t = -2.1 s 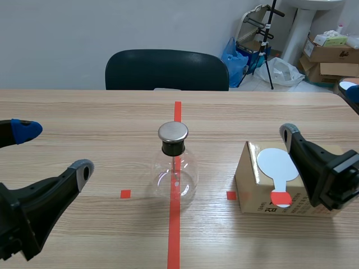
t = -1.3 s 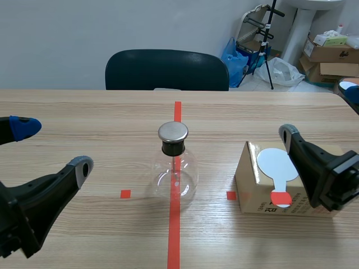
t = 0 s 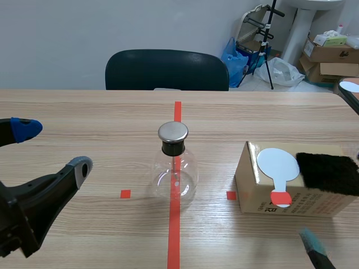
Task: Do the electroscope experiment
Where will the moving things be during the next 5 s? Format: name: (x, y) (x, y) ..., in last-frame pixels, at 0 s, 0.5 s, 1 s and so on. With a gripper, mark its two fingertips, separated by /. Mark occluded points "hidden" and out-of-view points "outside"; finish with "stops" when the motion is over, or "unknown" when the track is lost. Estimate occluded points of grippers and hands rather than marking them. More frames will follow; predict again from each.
robot's right gripper: (306, 240)/outside outside (297, 254)/(324, 202) (275, 219)/(300, 171) (267, 219)/(288, 174) (267, 218)/(287, 174) (273, 205)/(281, 188) (276, 197)/(277, 196) stops

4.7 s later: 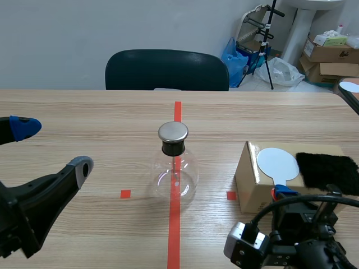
white plastic paddle with red tape: (279, 173) (279, 173) (279, 173) (279, 173) (279, 173) (279, 173) (282, 170) (268, 145) (252, 126) (238, 121) (235, 121)
robot's right gripper: (276, 197)/(276, 196) (276, 197)/(276, 196) (276, 197)/(276, 196) (276, 198)/(276, 197) (276, 198)/(276, 197) (276, 198)/(276, 197) (280, 192)/(280, 191) (277, 169)/(277, 168) (248, 149)/(249, 149) (237, 148)/(237, 147) (232, 147)/(233, 146)

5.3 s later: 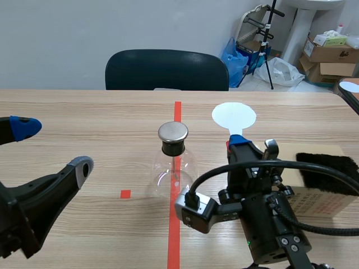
robot's left gripper: (43, 128)/(90, 159) (43, 128)/(90, 159) (43, 128)/(90, 159) (43, 128)/(90, 159) (43, 128)/(90, 159) (76, 150)/(76, 150) (104, 180)/(104, 180) (145, 181)/(145, 181) stops

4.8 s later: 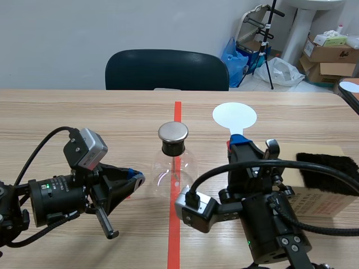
white plastic paddle with red tape: (235, 124) (235, 124) (235, 124) (235, 124) (235, 124) (235, 124) (235, 124) (209, 129) (195, 133) (185, 137) (181, 138)
robot's right gripper: (234, 145)/(235, 145) (234, 145)/(235, 145) (234, 145)/(235, 145) (234, 145)/(235, 145) (234, 145)/(235, 145) (234, 145)/(235, 145) (234, 145)/(235, 145) (216, 150)/(216, 149) (184, 163)/(184, 162) stops

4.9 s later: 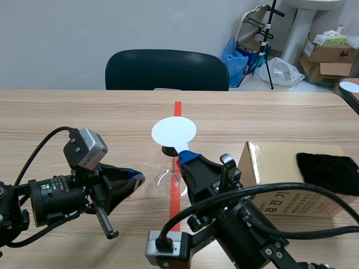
white plastic paddle with red tape: (177, 140) (198, 133) (222, 127) (245, 123) (233, 120) (198, 125) (178, 130) (174, 131) (177, 131) (199, 124) (243, 118)
robot's right gripper: (185, 163)/(185, 162) (194, 158)/(194, 157) (227, 147)/(228, 146) (244, 143)/(244, 142) (238, 144)/(238, 143) (200, 147)/(200, 146) (183, 154)/(184, 154) (183, 155)/(184, 154) (183, 155)/(184, 154) (204, 146)/(204, 145) (249, 137)/(250, 136)

